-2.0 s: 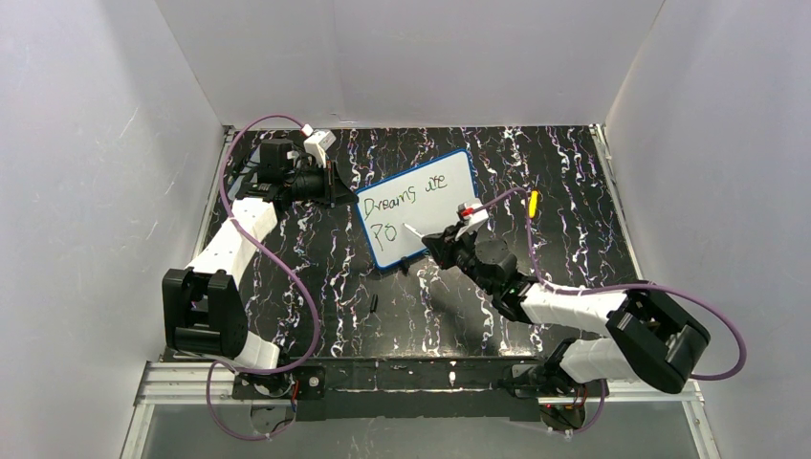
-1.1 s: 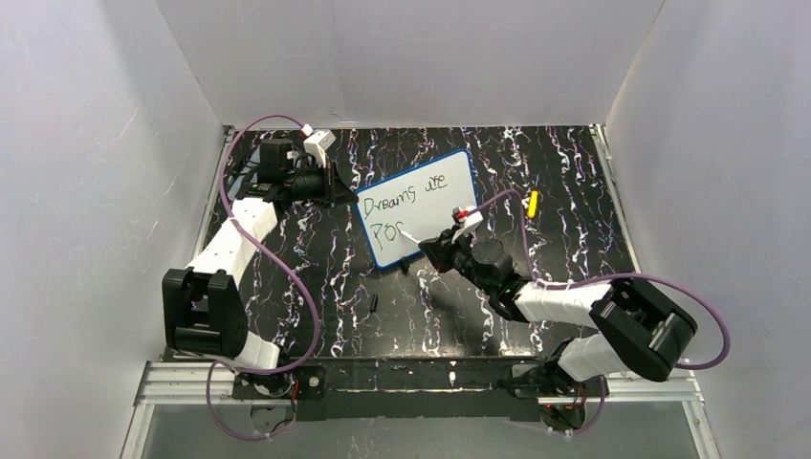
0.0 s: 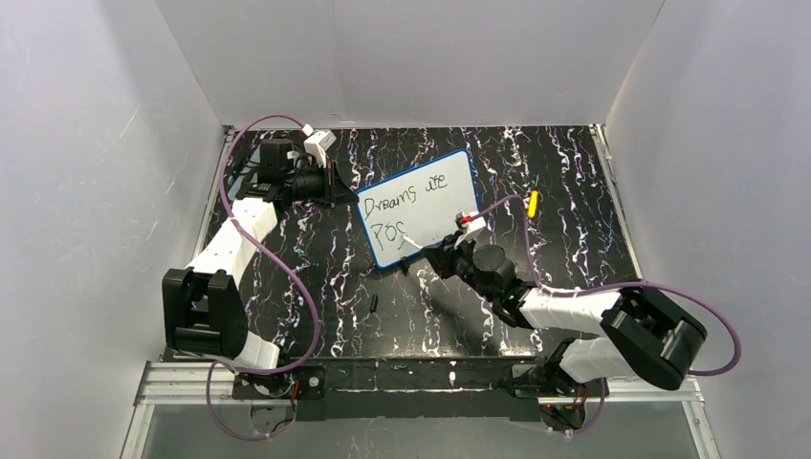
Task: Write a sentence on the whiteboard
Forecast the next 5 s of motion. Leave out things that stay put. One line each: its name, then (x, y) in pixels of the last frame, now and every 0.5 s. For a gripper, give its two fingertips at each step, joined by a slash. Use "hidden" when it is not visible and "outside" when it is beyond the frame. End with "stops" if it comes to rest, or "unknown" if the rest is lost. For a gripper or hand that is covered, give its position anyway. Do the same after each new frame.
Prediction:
white marker: (418, 247) (426, 230) (425, 237) (430, 242) (432, 249) (428, 246) (432, 238) (434, 237) (436, 240) (435, 233) (432, 227)
robot's right gripper: (424, 247)/(426, 246) (431, 231)/(434, 230) (429, 237)/(432, 236) (435, 242)/(438, 241) (436, 251)/(438, 250) (433, 248)/(435, 247) (437, 238)/(439, 237) (439, 235)/(442, 234) (442, 242)/(445, 241) (439, 231)/(442, 230) (438, 227)/(441, 226)

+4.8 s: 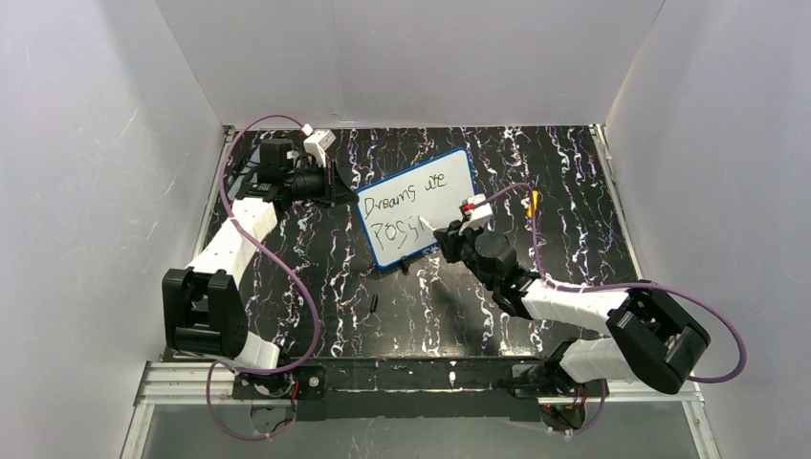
white marker: (431, 229) (435, 223) (441, 238) (444, 237) (436, 233) (442, 230) (441, 245) (448, 225) (450, 227) (455, 238) (460, 233)
robot's right gripper: (437, 229)/(439, 228) (440, 224)/(443, 223) (445, 238)/(448, 238) (449, 239)/(452, 238) (441, 233)/(444, 232) (448, 231)/(450, 230) (446, 246)/(448, 245) (452, 228)/(455, 228) (449, 217)/(452, 216) (459, 242)/(462, 242) (465, 230)/(468, 230)

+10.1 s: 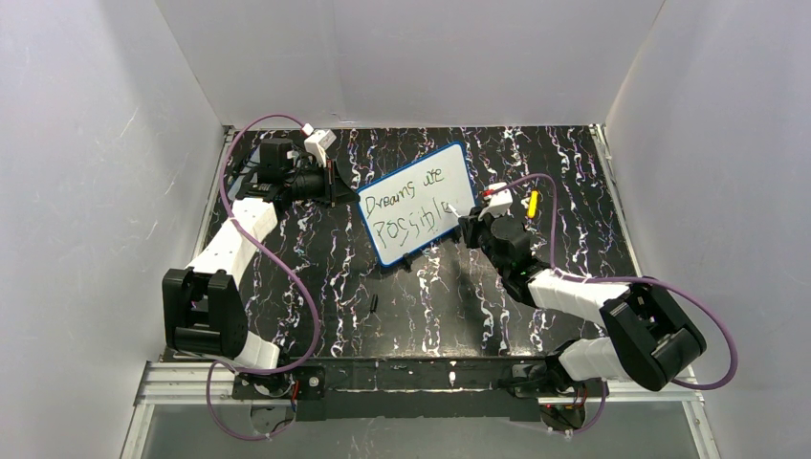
white marker: (459, 217) (460, 219) (464, 218) (467, 220) (468, 221) (469, 221) (488, 218) (492, 235) (472, 255) stops
robot's left gripper: (358, 197)/(360, 197) (358, 197)/(360, 197) (358, 197)/(360, 197) (358, 197)/(360, 197) (358, 197)/(360, 197) (358, 197)/(360, 197) (342, 205)/(361, 209) (338, 247)/(359, 253) (357, 307)/(377, 312) (368, 297)/(380, 301) (368, 303)/(375, 305)
robot's right gripper: (462, 217)/(465, 216) (462, 220)/(465, 219) (466, 218)/(469, 217) (473, 218)/(476, 218) (471, 221)/(473, 221) (471, 221)/(473, 221) (492, 214)/(495, 214) (500, 236)/(503, 236) (474, 257)/(477, 256) stops

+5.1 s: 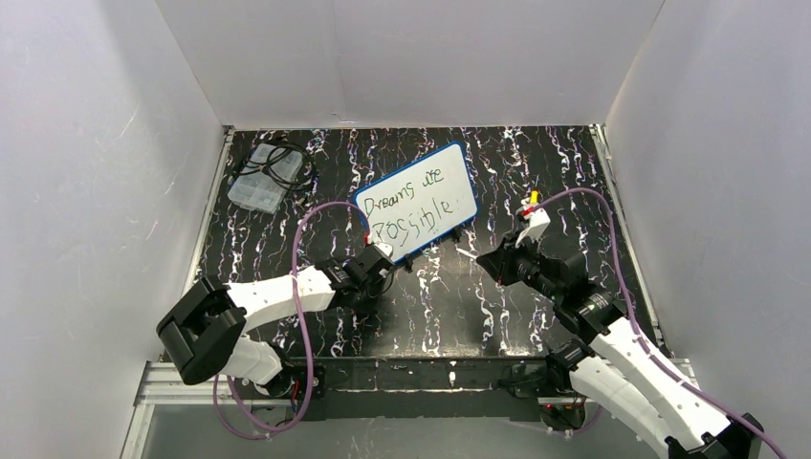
white marker: (473, 256) (464, 265) (450, 272) (444, 294) (441, 297) stops
black marker cap: hidden hidden (396, 292) (401, 312) stops
robot's left gripper: (367, 305)/(373, 307) (371, 300)/(375, 301) (391, 296)/(393, 300) (396, 314)/(396, 318) stops
robot's right gripper: (479, 257)/(481, 256) (471, 264)/(473, 263) (456, 272)/(458, 270) (453, 287)/(454, 286) (450, 289)/(451, 288) (449, 292)/(449, 291) stops

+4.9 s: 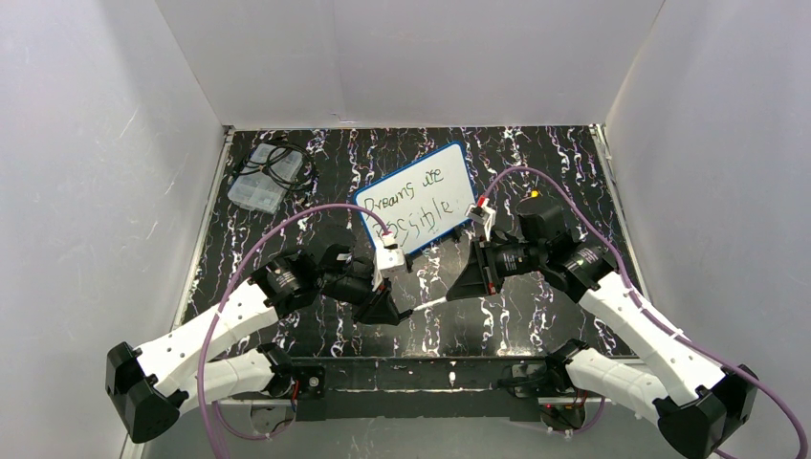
white marker: (437, 302) (437, 302) (436, 303) (436, 303) (436, 302) (434, 304) (428, 310) (423, 320) stops
robot's left gripper: (400, 317)/(400, 321) (400, 317)/(400, 321) (401, 317)/(401, 321) (406, 313)/(407, 317) (412, 309)/(412, 313) (413, 311)/(414, 314) (414, 313)/(415, 317) (425, 285)/(426, 292) (402, 303)/(405, 331) (402, 325)/(403, 337) (402, 332)/(402, 334)
robot's right gripper: (446, 295)/(447, 294) (446, 295)/(447, 294) (445, 295)/(446, 294) (444, 296)/(445, 295) (443, 296)/(443, 295) (441, 298)/(442, 297) (433, 305)/(434, 305) stops

